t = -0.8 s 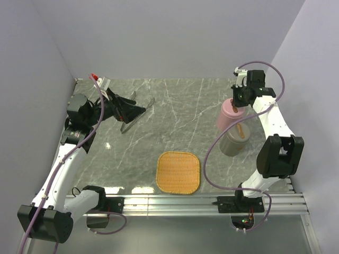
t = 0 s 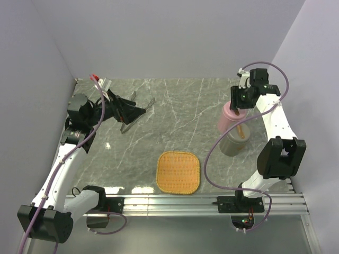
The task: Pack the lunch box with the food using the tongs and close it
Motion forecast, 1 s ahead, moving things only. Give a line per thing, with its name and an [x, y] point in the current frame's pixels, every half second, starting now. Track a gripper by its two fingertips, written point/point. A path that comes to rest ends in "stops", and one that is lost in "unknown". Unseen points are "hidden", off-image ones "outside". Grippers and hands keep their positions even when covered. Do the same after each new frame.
robot's left gripper: [135, 103]/[145, 110] [130, 98]/[143, 101] [120, 102]/[136, 105]
robot's right gripper: [230, 108]/[240, 108] [226, 92]/[243, 91] [206, 123]/[219, 118]

